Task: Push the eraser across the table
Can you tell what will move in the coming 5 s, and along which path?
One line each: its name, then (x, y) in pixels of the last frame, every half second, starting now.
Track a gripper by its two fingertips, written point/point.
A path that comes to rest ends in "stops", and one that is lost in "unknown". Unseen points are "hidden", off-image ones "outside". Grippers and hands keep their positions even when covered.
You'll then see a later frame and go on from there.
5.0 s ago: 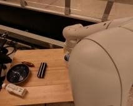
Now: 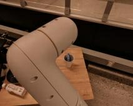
robot's right gripper: (50, 73)/(50, 74) (49, 76)/(50, 76) (48, 78)/(50, 78) (47, 79)/(51, 80) (47, 79)/(48, 79) (48, 69)/(49, 69) (50, 67)/(50, 68) (49, 69)/(49, 69) (47, 70)/(47, 71) (47, 71)/(48, 71) (49, 70)/(49, 70)

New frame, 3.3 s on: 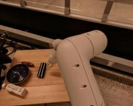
robot's right gripper: (48, 69)/(49, 70) (48, 69)/(49, 70) (47, 71)/(48, 71) (48, 71)/(49, 71) (49, 67)/(50, 68) (52, 68)/(52, 69) (50, 72)/(51, 72) stops

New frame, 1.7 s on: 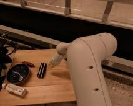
robot's right gripper: (49, 70)/(49, 70) (50, 67)/(51, 68) (51, 69)/(52, 70) (50, 72)/(50, 72) (50, 72)/(50, 72) (50, 72)/(50, 72) (50, 72)/(50, 72) (50, 72)/(50, 72) (50, 72)/(50, 72) (50, 72)/(50, 72) (48, 72)/(48, 73)

